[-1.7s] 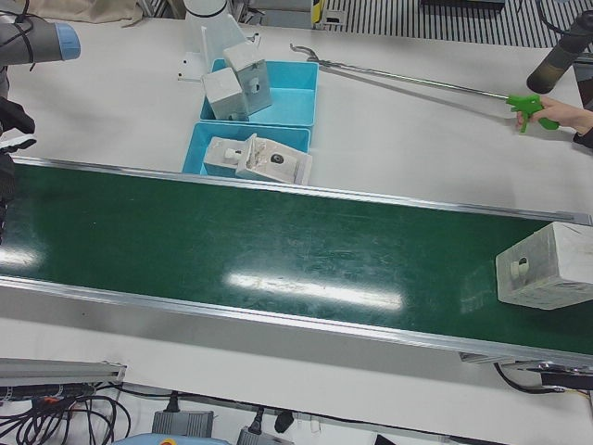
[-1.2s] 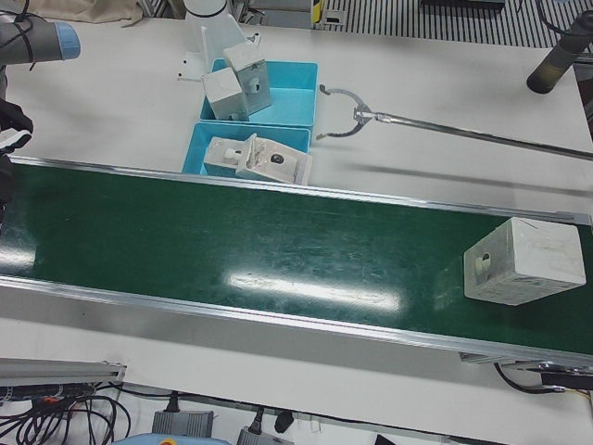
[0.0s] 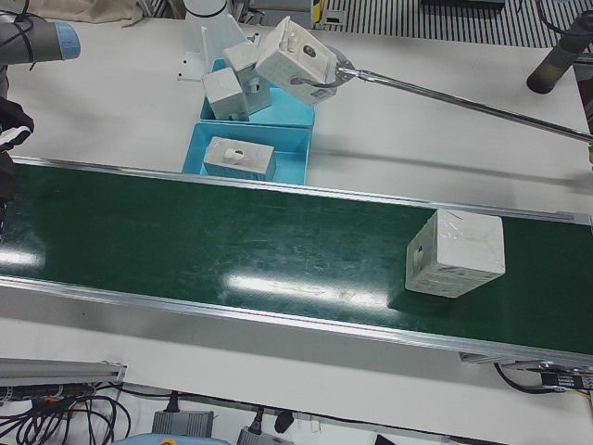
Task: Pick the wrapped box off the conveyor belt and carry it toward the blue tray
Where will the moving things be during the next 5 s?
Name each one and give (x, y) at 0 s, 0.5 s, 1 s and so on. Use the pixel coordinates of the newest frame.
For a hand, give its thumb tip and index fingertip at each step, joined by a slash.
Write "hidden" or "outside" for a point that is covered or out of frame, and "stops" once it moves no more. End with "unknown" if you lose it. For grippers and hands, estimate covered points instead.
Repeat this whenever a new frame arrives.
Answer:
large wrapped white box: (455, 252) (422, 248) (389, 245) (356, 241) (320, 237) (287, 233) (254, 230) (222, 226) (196, 223) (172, 220) (133, 215)
reacher tool with green handle: (471, 106) (465, 99) (459, 93) (453, 86) (440, 88) (437, 88) (438, 88) (440, 87) (441, 84) (441, 81) (453, 105)
white box with dark hole: (297, 62) (291, 77) (285, 92) (279, 106) (277, 105) (276, 106) (275, 107) (274, 108) (274, 108) (274, 107) (285, 100)
five-fingered robot hand: (29, 129)/(0, 238) (28, 130)/(0, 237) (28, 130)/(0, 236) (28, 131)/(0, 235) (28, 131)/(0, 235) (28, 131)/(0, 235) (27, 131)/(0, 235) (27, 131)/(0, 235) (28, 134)/(0, 239) (30, 138)/(0, 246) (37, 164)/(1, 254)
human hand: (591, 144)/(590, 159) outside outside outside (586, 85)/(579, 96) (585, 84)/(577, 95) (585, 81)/(575, 93) (585, 79)/(572, 91) (585, 76)/(574, 87) (586, 72)/(577, 83) (591, 117)/(579, 127)

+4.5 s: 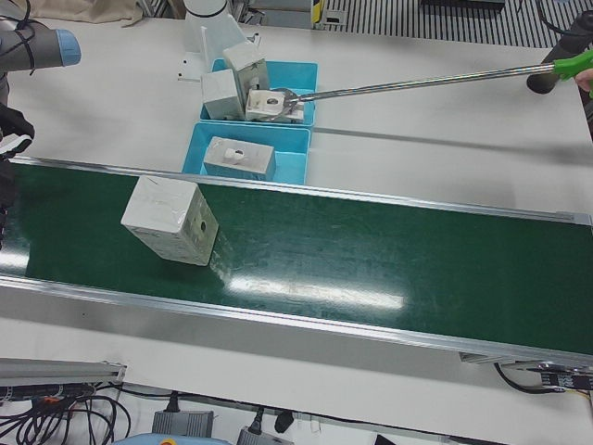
large wrapped white box: (170, 220) (131, 215) (102, 211) (74, 208) (47, 204) (30, 202) (39, 181) (74, 142) (110, 107) (159, 102) (208, 97)
reacher tool with green handle: (441, 81) (454, 107) (455, 106) (455, 99) (454, 93) (465, 87) (464, 80) (452, 73) (441, 68) (439, 74) (437, 79)
white box with dark hole: (274, 107) (285, 100) (279, 99) (268, 99) (258, 99) (256, 99) (255, 100) stops
five-fingered robot hand: (30, 138)/(0, 247) (37, 166)/(2, 254) (41, 168)/(3, 254) (44, 164)/(5, 251) (47, 161)/(6, 248) (39, 161)/(10, 238) (42, 141)/(35, 214) (59, 100)/(83, 175) (81, 64)/(129, 140) (133, 55)/(169, 127) (186, 47)/(208, 114)
human hand: (587, 72)/(577, 83) (591, 119)/(579, 130) outside outside outside outside outside outside (562, 89)/(569, 102) outside outside

